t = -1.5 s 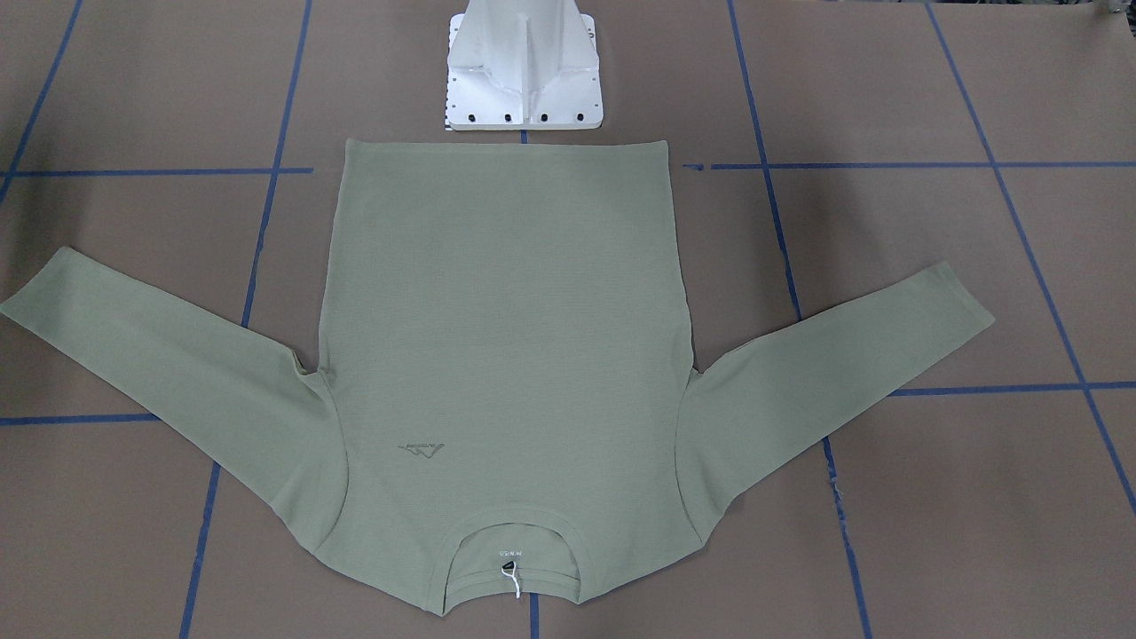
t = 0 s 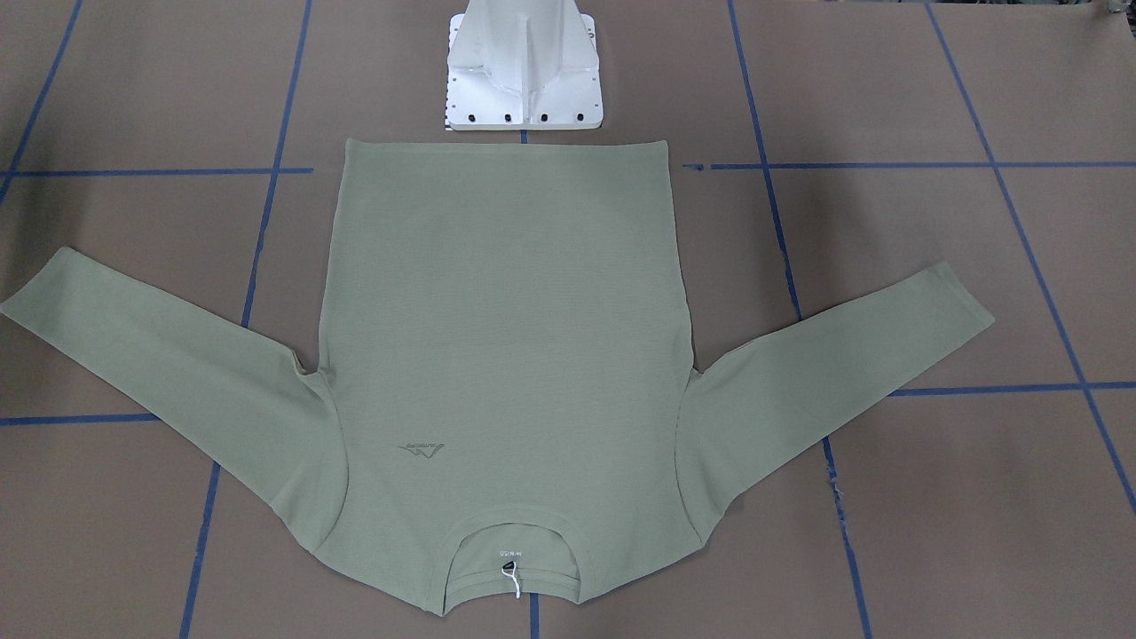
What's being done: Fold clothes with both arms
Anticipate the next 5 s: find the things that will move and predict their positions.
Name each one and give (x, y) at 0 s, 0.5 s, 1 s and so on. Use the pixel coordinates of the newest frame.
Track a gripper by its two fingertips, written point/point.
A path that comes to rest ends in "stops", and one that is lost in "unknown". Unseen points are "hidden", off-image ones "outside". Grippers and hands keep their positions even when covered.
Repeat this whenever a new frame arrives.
green long-sleeved shirt: (504, 369) (504, 369) (504, 369) (504, 369) (504, 369) (504, 369) (504, 369) (504, 369) (511, 370) (525, 371) (538, 372)
robot's right gripper: outside outside outside (18, 286)/outside (25, 309)/outside (30, 309)/outside (26, 310)/outside (18, 308)/(17, 308) (58, 295)/(57, 295) (171, 310)/(169, 310) (309, 326)/(307, 326)

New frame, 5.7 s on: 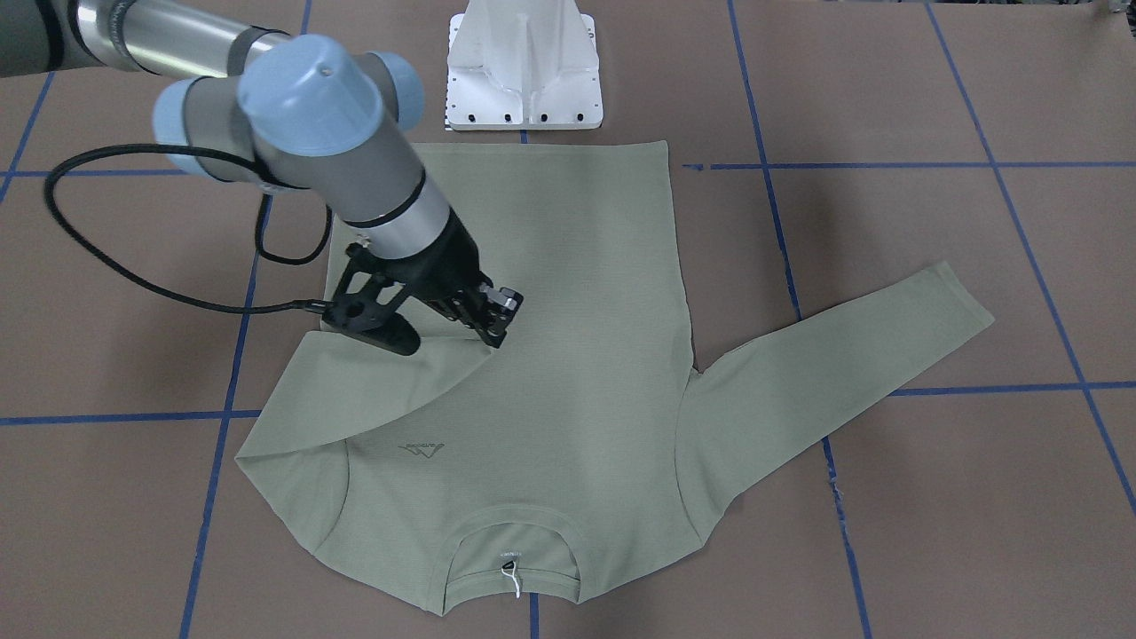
robot's left gripper: outside outside outside outside outside/(1095, 281) (1072, 321)/(1015, 308) (1025, 320)/(978, 310) (1012, 319)/(974, 311) (1003, 319)/(973, 313) stops
robot's right gripper: (489, 341)/(487, 340) (618, 337)/(617, 336) (656, 345)/(654, 345) (683, 350)/(677, 349) (709, 343)/(656, 336) (559, 358)/(495, 340) (464, 336)/(403, 323) (456, 336)/(395, 323) stops

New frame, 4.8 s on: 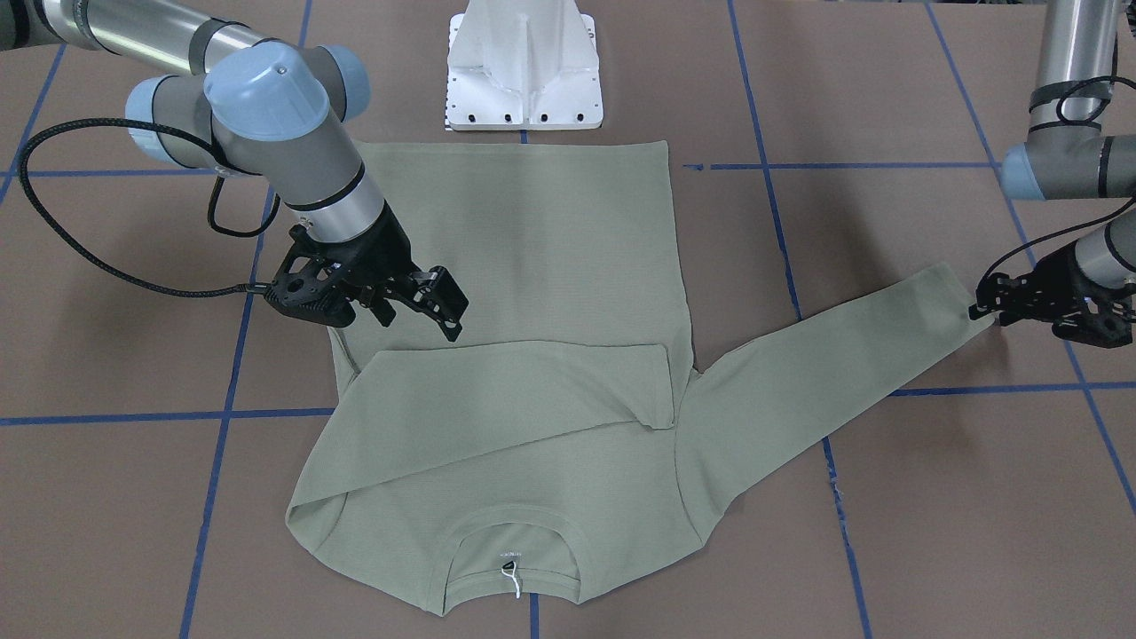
green long-sleeved shirt: (559, 373) (559, 373) (557, 373) (549, 374) (526, 376) (511, 376) stops
robot's left gripper: (998, 320)/(969, 314) (992, 320)/(972, 316) (964, 309)/(963, 309) (898, 272)/(897, 271) (682, 261)/(680, 260) (452, 291)/(450, 291) (343, 291)/(341, 290) (330, 296)/(327, 296) (404, 278)/(349, 266) (563, 278)/(513, 262) (637, 295)/(587, 280)
robot's right gripper: (454, 336)/(394, 323) (453, 336)/(393, 323) (450, 335)/(389, 321) (345, 345)/(285, 331) (156, 330)/(90, 317) (75, 305)/(6, 293) (69, 291)/(3, 282) (68, 291)/(2, 281) (89, 292)/(25, 282) (270, 253)/(219, 243) (388, 185)/(343, 174)

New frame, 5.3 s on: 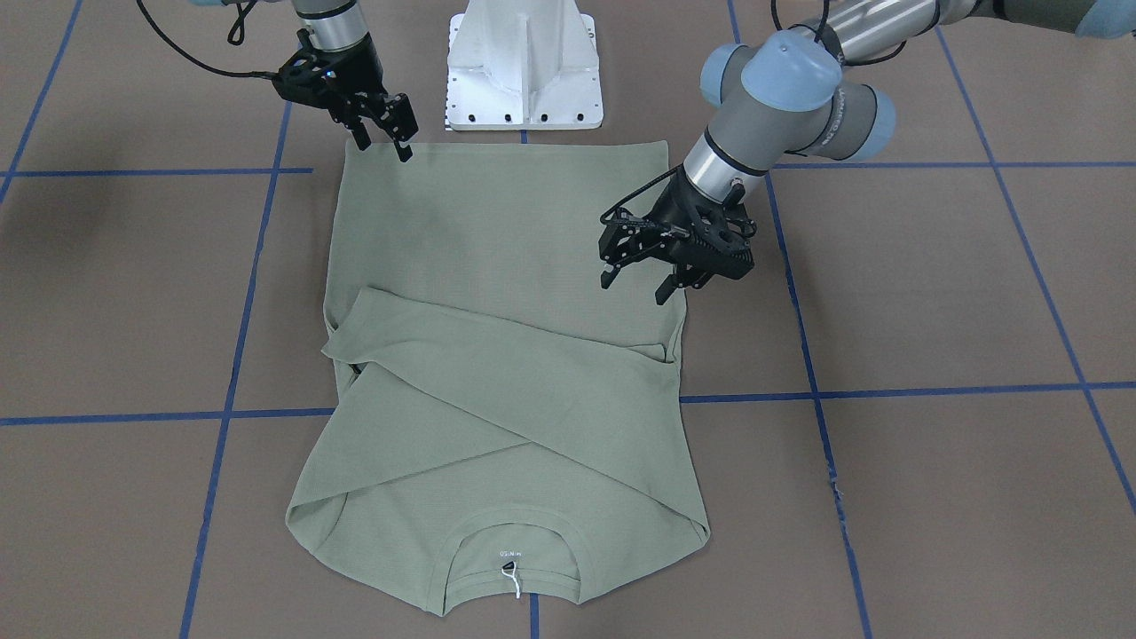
robot's left gripper: (654, 302)/(604, 287) (663, 304)/(613, 289) (665, 304)/(615, 289) (665, 304)/(615, 289) (665, 303)/(615, 288) (667, 291)/(618, 277) (666, 209)/(619, 203) (674, 178)/(630, 179) (685, 154)/(643, 156) stops
robot's right gripper: (407, 161)/(368, 150) (390, 154)/(355, 141) (370, 157)/(339, 144) (366, 157)/(341, 146) (361, 153)/(349, 148) (358, 148)/(357, 147) stops

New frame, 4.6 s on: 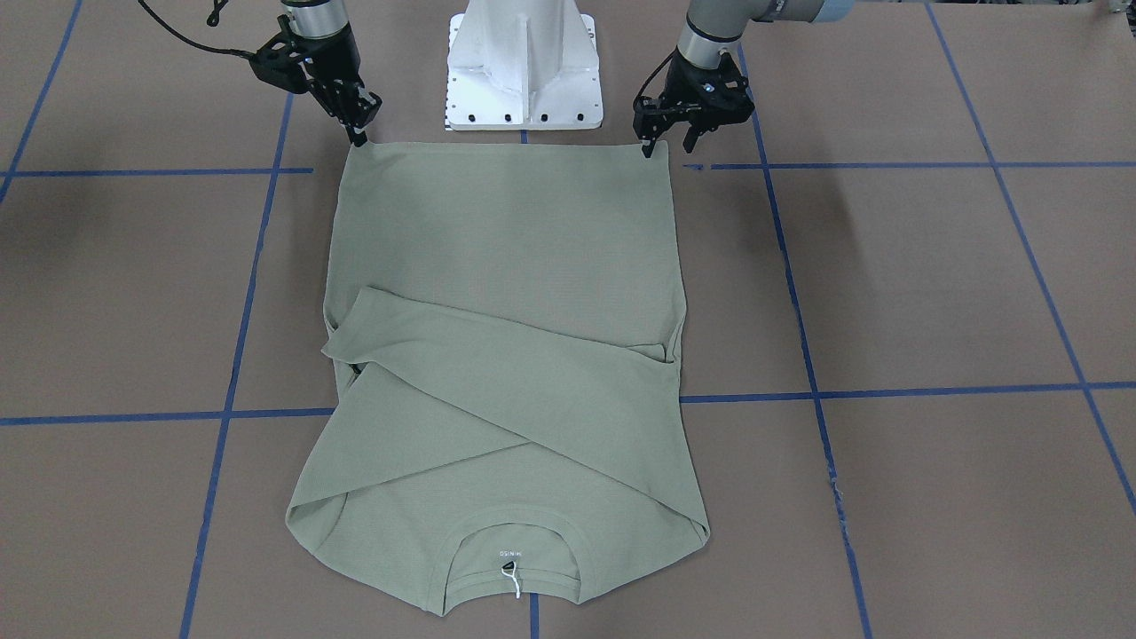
green long-sleeved shirt: (502, 376) (502, 376) (502, 376) (502, 376) (503, 374) (504, 357) (506, 343) (508, 349) (507, 382) (506, 416) (505, 426)
robot's left gripper: (682, 153)/(644, 157) (677, 151)/(646, 155) (673, 146)/(647, 149) (671, 146)/(649, 149) (660, 146)/(658, 147) (651, 119)/(651, 119) (654, 62)/(653, 61) (655, 95)/(654, 95) (677, 245)/(676, 245) (702, 333)/(701, 333) (701, 401)/(700, 401)
robot's right gripper: (362, 146)/(360, 146) (363, 145)/(362, 145) (364, 144)/(363, 143) (365, 143)/(364, 142) (365, 142)/(364, 142) (371, 130)/(370, 129) (358, 100)/(357, 100) (345, 143)/(344, 143) (329, 277)/(328, 276) (303, 382)/(301, 382) (290, 450)/(289, 449)

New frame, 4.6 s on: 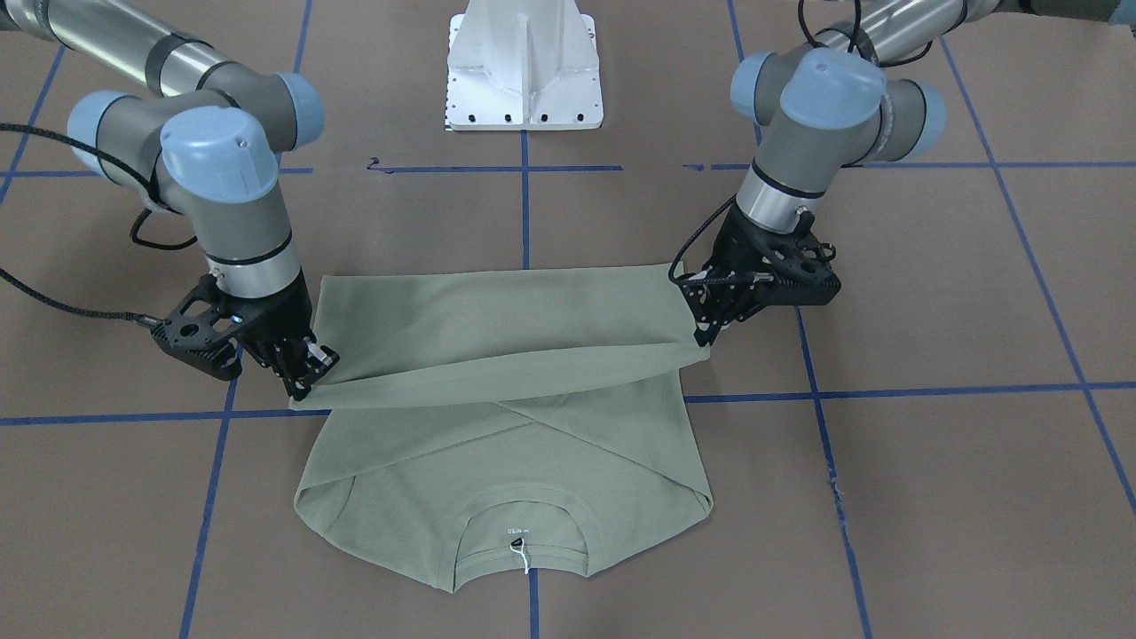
robot's left gripper: (701, 345)/(701, 345) (701, 407)/(700, 407) (715, 433)/(714, 433) (732, 446)/(731, 446) (730, 449)/(725, 449) (743, 447)/(716, 450) (734, 440)/(706, 441) stops
robot's right gripper: (302, 394)/(301, 394) (288, 457)/(286, 456) (281, 481)/(279, 480) (280, 486)/(278, 485) (294, 491)/(281, 484) (303, 456)/(248, 432) (298, 355)/(247, 336) (341, 312)/(303, 288) (341, 316)/(312, 292) (335, 323)/(313, 301) (329, 315)/(324, 310)

